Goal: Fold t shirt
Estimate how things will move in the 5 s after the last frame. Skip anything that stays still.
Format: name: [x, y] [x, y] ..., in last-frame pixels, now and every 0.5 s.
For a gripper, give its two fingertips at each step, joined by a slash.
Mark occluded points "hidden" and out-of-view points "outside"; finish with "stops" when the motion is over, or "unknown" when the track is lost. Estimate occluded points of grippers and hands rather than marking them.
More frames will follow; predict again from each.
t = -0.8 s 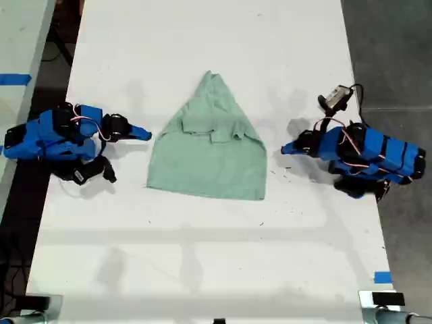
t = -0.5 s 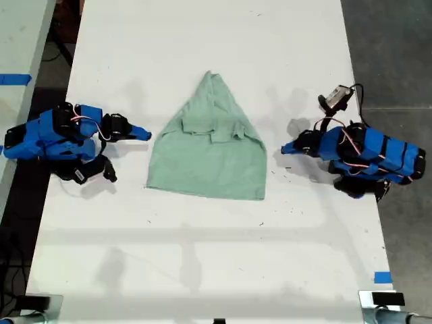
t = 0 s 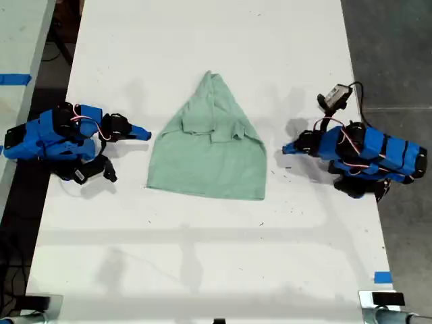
robot's right gripper: [285, 149]/[286, 149] [268, 164]/[280, 165] [272, 160]/[274, 160] [221, 164]/[224, 164] [238, 155]/[247, 154] [276, 164]/[276, 164] [282, 159]/[283, 159] stops

